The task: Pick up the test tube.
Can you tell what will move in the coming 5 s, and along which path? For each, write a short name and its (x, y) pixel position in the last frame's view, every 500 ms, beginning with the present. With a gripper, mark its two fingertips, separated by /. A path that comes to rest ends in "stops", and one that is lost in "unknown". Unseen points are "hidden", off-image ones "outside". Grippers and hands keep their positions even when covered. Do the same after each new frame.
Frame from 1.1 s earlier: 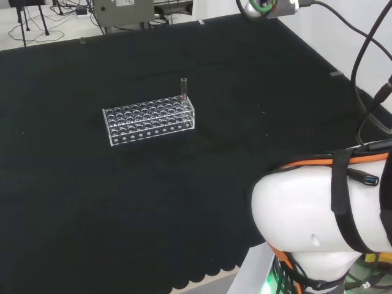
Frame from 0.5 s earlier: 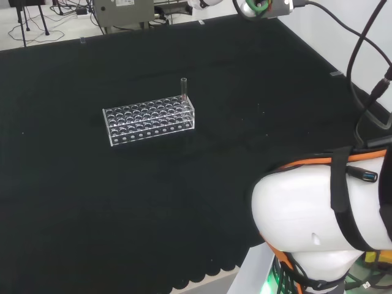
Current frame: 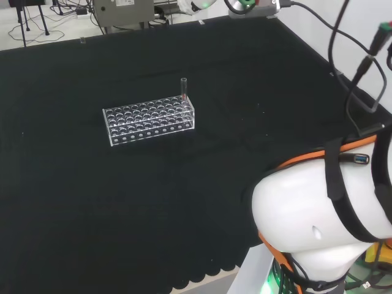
robot gripper: (184, 9)/(184, 0) (182, 21)/(182, 7) (180, 34)/(179, 13) (178, 47)/(177, 20) (179, 62)/(177, 40) (181, 73)/(178, 56) (183, 80)/(180, 64) (184, 85)/(181, 70) (183, 88)/(180, 74) (183, 90)/(180, 77) (182, 92)/(180, 80)

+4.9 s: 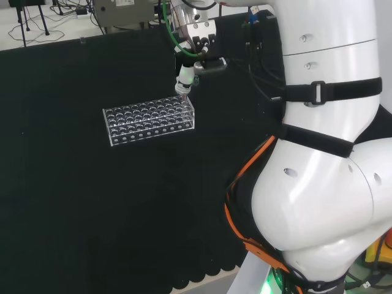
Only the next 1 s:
robot gripper: (182, 91)/(179, 79) (184, 93)/(181, 82) (183, 83)/(180, 75)

